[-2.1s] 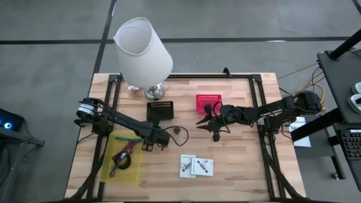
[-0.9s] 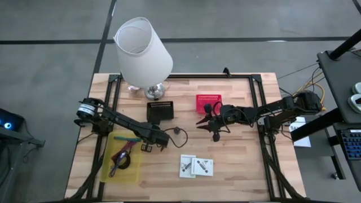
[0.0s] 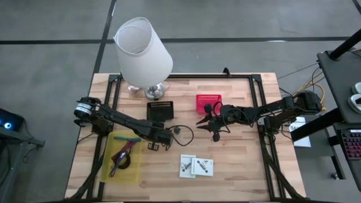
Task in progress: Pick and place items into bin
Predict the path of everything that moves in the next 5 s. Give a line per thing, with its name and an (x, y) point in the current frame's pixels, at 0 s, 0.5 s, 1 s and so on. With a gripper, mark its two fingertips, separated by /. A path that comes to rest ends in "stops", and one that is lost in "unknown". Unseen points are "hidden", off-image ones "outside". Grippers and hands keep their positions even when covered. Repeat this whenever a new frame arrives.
robot's left gripper: (162, 128)/(161, 133) (164, 115)/(163, 119) (161, 106)/(161, 110) (161, 110)/(161, 115) (161, 110)/(161, 115) (165, 107)/(166, 115) (180, 111)/(179, 119) (186, 125)/(183, 132) (183, 126)/(180, 133) stops

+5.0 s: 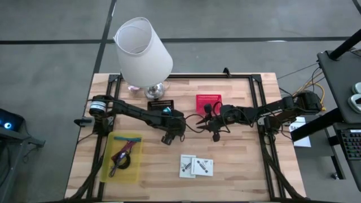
robot's left gripper: (181, 126)/(178, 133) (180, 127)/(178, 131) (184, 126)/(182, 130) (175, 114)/(174, 118) (167, 108)/(166, 112) (166, 106)/(166, 112) (175, 113)/(175, 120) (164, 117)/(164, 124) (151, 111)/(151, 118) (148, 113)/(149, 120) (148, 118)/(148, 124)

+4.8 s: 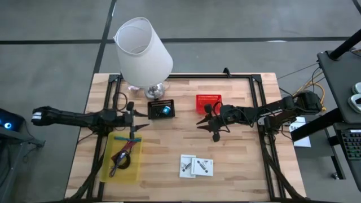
white booklet: (202, 167) (202, 167) (202, 167) (202, 167) (202, 167) (202, 167) (203, 168) (205, 168) (207, 170) (207, 162) (205, 141)
robot's left gripper: (148, 115)/(148, 122) (149, 122)/(149, 124) (145, 118)/(145, 119) (143, 113)/(143, 113) stops
robot's right gripper: (196, 127)/(196, 125) (196, 128)/(195, 126) (202, 147)/(200, 140) (208, 156)/(206, 149) (206, 159)/(203, 152) (205, 161)/(203, 154) (206, 162)/(204, 156) (206, 162)/(206, 160) (207, 162)/(207, 162) (207, 155)/(207, 155) (208, 137)/(208, 137)

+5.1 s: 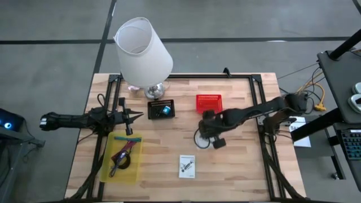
white booklet: (205, 138) (208, 110) (210, 101) (210, 99) (209, 101) (209, 103) stops
robot's right gripper: (208, 132)/(208, 132) (213, 104)/(213, 104) (214, 96)/(214, 96) (214, 94)/(214, 94) (214, 95)/(214, 93) (209, 101)/(209, 96) (199, 128)/(197, 123) (195, 148)/(191, 144) (187, 155)/(182, 150) (186, 164)/(179, 160) (184, 166)/(177, 162)

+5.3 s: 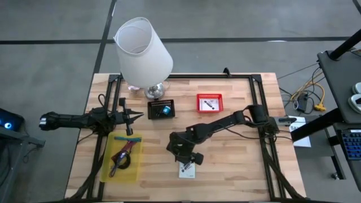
white booklet: (187, 166) (189, 166) (190, 165) (194, 163) (196, 163) (199, 157) (203, 128) (207, 105) (210, 99) stops
robot's right gripper: (184, 166)/(176, 163) (183, 167)/(176, 164) (186, 165)/(179, 162) (192, 163)/(186, 160) (191, 161)/(190, 160) (196, 157)/(196, 157) (198, 129)/(198, 129) (207, 99)/(207, 99) (210, 93)/(210, 93) (210, 95)/(210, 91) (199, 104)/(199, 98)

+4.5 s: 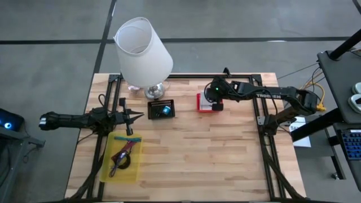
robot's right gripper: (210, 95)/(210, 91) (199, 104)/(199, 98) (211, 112)/(211, 109) (223, 112)/(223, 111) (223, 114)/(223, 113) (223, 114)/(223, 112) (225, 115)/(225, 114) (229, 115)/(229, 114) stops

